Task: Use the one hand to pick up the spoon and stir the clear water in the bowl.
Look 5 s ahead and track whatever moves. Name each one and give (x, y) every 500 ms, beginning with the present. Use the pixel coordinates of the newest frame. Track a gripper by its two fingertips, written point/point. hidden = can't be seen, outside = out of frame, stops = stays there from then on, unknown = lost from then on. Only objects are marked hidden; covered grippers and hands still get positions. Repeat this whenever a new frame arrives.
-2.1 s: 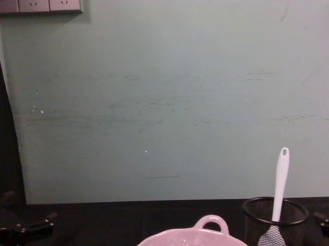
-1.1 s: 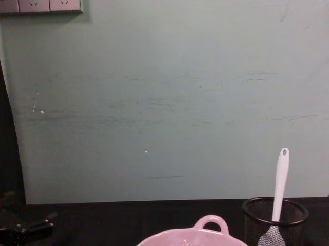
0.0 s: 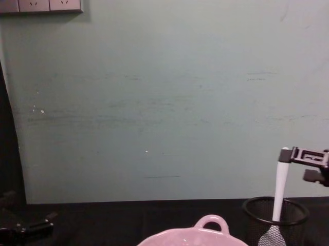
white silicone spatula: (277, 213) (277, 213) (277, 213) (277, 213) (276, 211) (288, 184) (269, 107) (213, 165) (191, 198) (178, 215) (179, 212)
robot's right gripper: (282, 156)/(307, 173) (264, 158)/(287, 173) (266, 158)/(286, 172) (272, 162)/(282, 168) (278, 164)/(281, 166) (284, 131)/(288, 131) (272, 49)/(276, 50) (205, 102)/(208, 101) (197, 158)/(201, 156) (170, 164)/(173, 162) (182, 151)/(186, 149)

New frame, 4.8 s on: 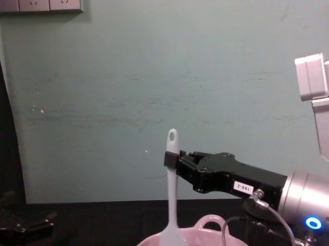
white silicone spatula: (173, 208) (188, 217) (185, 219) (179, 209) (221, 208) (192, 221) (205, 206) (206, 215) (182, 219) (192, 205) (198, 209)
robot's right gripper: (169, 157)/(173, 155) (202, 153)/(206, 151) (175, 168)/(178, 166) (176, 157)/(180, 155) (216, 159)/(220, 157) (177, 172)/(181, 169) (184, 155)/(189, 153) (207, 170)/(211, 168) (165, 170)/(169, 168) (180, 153)/(184, 151) (196, 160)/(200, 158)

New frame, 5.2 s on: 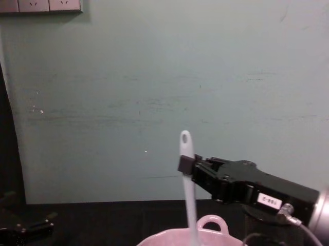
white silicone spatula: (192, 215) (164, 204) (201, 207) (193, 213) (181, 208) (191, 210) (187, 214) (182, 206) (198, 201) (188, 205) (187, 207)
robot's right gripper: (183, 162)/(187, 160) (157, 153)/(162, 152) (196, 147)/(201, 145) (189, 170)/(193, 168) (160, 160)/(164, 158) (196, 152)/(200, 149) (172, 170)/(176, 167) (169, 153)/(174, 151) (203, 158)/(207, 156) (173, 168)/(176, 166) (180, 157)/(184, 155)

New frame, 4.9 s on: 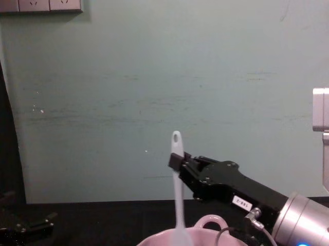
white silicone spatula: (179, 209) (197, 211) (181, 218) (166, 210) (165, 212) (165, 214) (194, 204) (207, 213) (175, 216) (205, 196) (229, 163)
robot's right gripper: (173, 158)/(177, 157) (199, 156)/(203, 154) (163, 173)/(167, 170) (178, 154)/(183, 152) (202, 161)/(207, 160) (159, 166)/(163, 165) (188, 151)/(193, 149) (202, 161)/(206, 159) (169, 165)/(173, 164) (198, 146)/(203, 145) (232, 99)/(236, 100)

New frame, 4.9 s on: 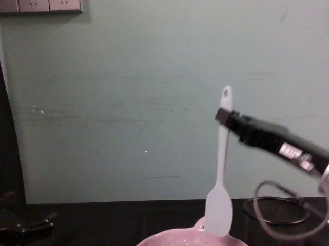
white silicone spatula: (221, 171) (263, 132) (278, 149) (275, 181) (276, 200) (275, 206) stops
robot's right gripper: (222, 112)/(226, 113) (274, 73)/(277, 75) (289, 95)/(292, 98) (280, 131)/(283, 133) (281, 151)/(284, 153) (281, 154)/(284, 157) (275, 149)/(287, 158) (270, 161)/(297, 167) (293, 157)/(326, 151) outside outside

